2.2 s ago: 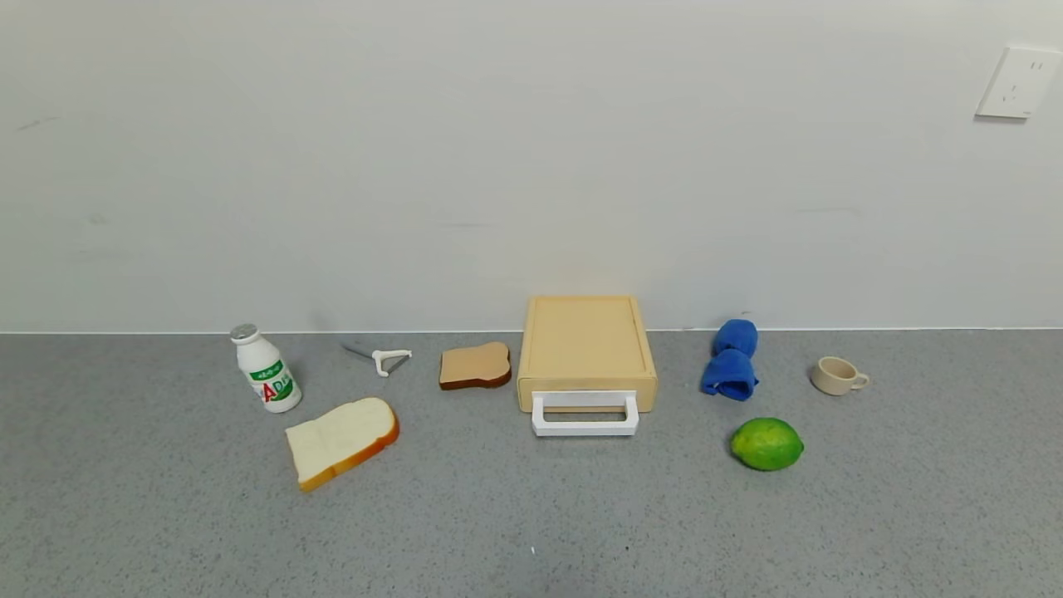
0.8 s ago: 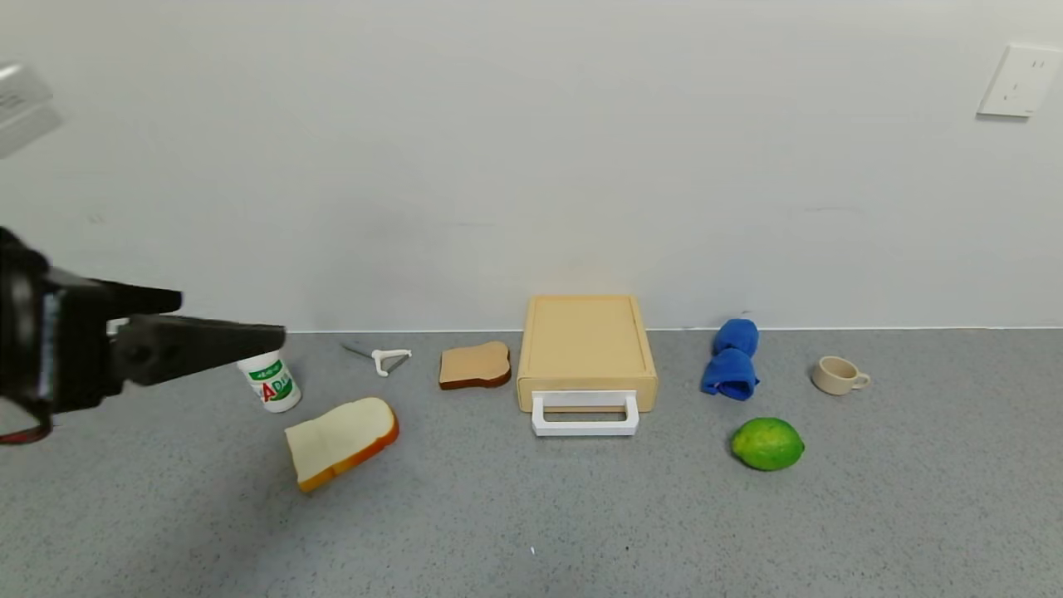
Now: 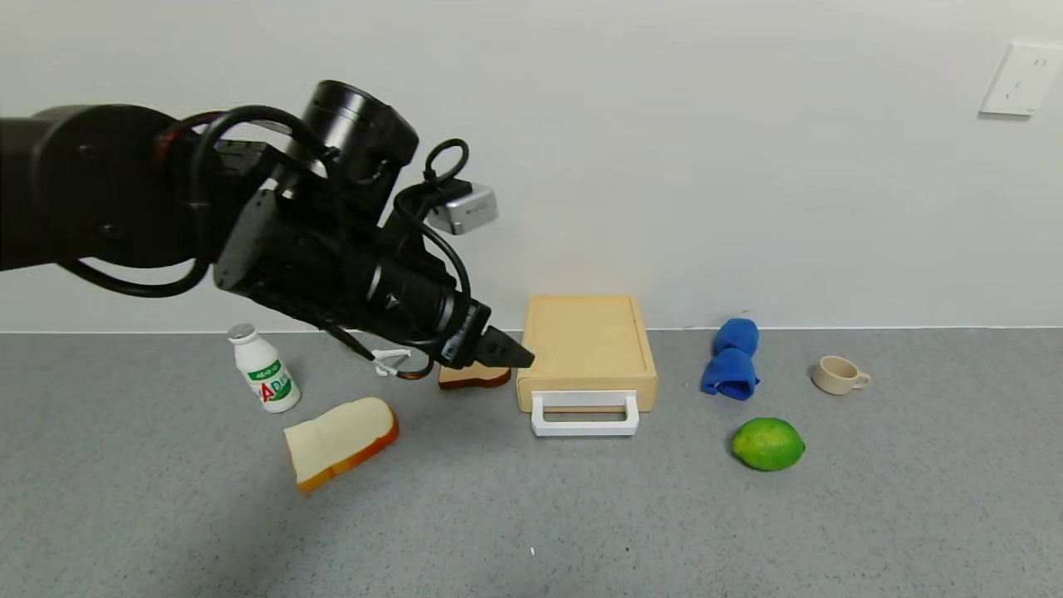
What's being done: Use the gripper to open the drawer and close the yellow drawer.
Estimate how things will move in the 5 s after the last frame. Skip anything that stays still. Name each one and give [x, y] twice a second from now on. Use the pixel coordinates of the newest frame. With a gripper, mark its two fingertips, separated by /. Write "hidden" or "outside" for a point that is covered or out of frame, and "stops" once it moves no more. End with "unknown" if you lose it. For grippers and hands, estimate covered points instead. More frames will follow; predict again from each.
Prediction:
yellow drawer with white handle: [586, 364] [586, 364] [586, 364] [586, 364] [586, 364] [586, 365] [586, 367] [588, 375] [588, 383] [588, 392] [589, 403]
robot's left gripper: [465, 325]/[532, 363] [523, 368]/[576, 416] [565, 405]/[615, 454] [579, 418]/[626, 466] [574, 419]/[621, 467] [572, 418]/[618, 466] [567, 430]/[614, 478] [569, 444]/[616, 495] [569, 459]/[618, 511] [568, 474]/[621, 529] [567, 488]/[622, 544]

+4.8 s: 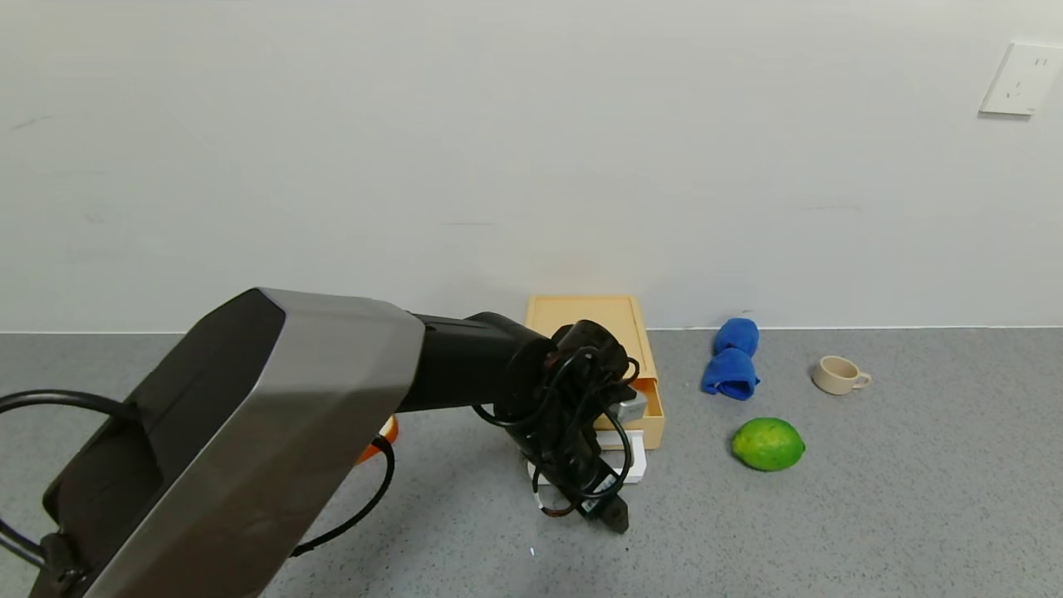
yellow drawer with white handle: [588, 399] [590, 410] [590, 424] [590, 434] [591, 444] stops
robot's left gripper: [568, 481]/[622, 537] [567, 499]/[624, 557] [565, 520]/[626, 582] [564, 531]/[628, 594] [565, 535]/[632, 596] [564, 541]/outside [560, 507]/[635, 571] [490, 417]/[572, 464] [421, 345]/[499, 363] [387, 335]/[463, 342] [386, 335]/[461, 343]

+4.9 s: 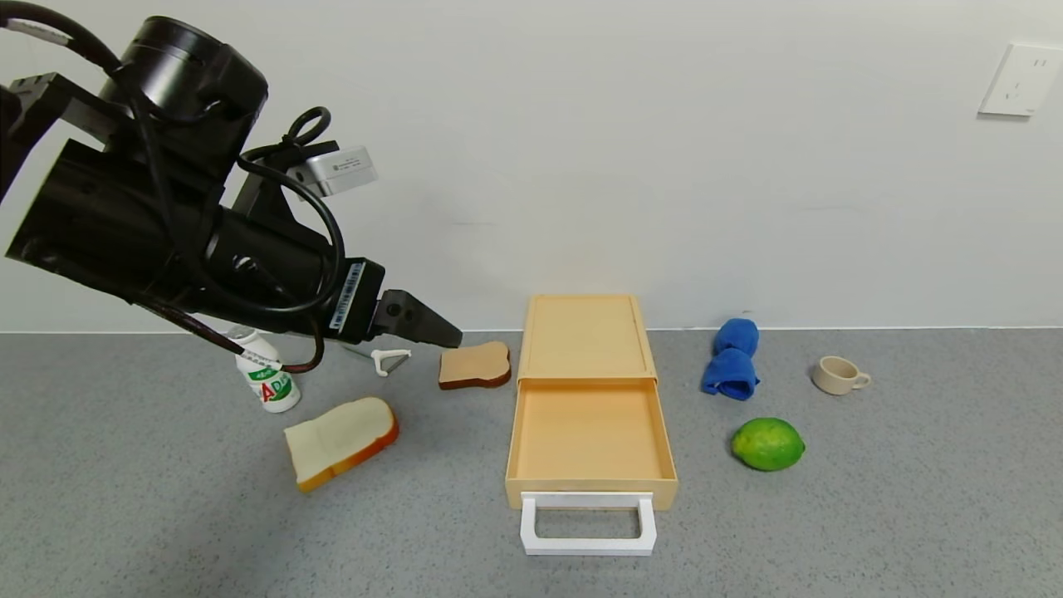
robot's left gripper: [386, 336]/[461, 343] [396, 328]/[476, 336] [447, 352]/[548, 350] [488, 424]/[590, 418] [517, 474]/[615, 469] [526, 508]/[622, 502] [540, 529]/[632, 524] [541, 532]/[631, 530] [550, 519]/[639, 521] [548, 512]/[633, 513] [545, 502]/[629, 504]

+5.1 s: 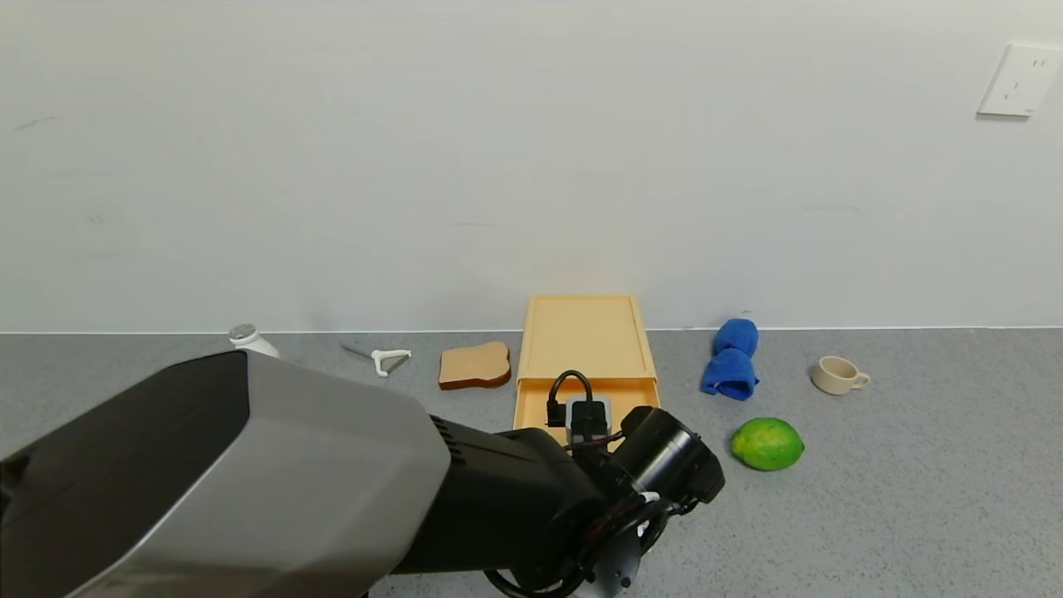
yellow drawer with white handle: [591, 452] [590, 446] [589, 433] [589, 416] [588, 400] [588, 383] [586, 372] stops
robot's left gripper: [545, 498]/[628, 499] [543, 484]/[624, 484] [541, 470]/[621, 470] [541, 456]/[619, 457] [541, 432]/[615, 433] [540, 410]/[610, 411] [539, 397]/[607, 398] [538, 390]/[605, 390] [537, 385]/[604, 385] [525, 330]/[602, 338] [479, 268]/[565, 278]

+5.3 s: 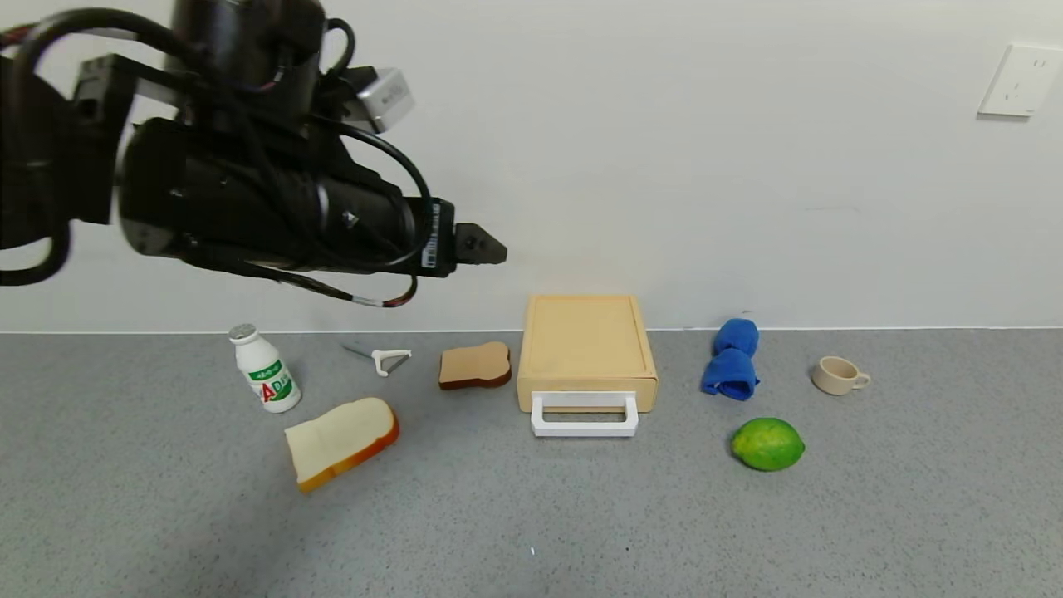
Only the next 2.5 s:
robot's left gripper: [421, 254]/[510, 260] [248, 248]/[350, 249] outside/[74, 362] outside outside outside

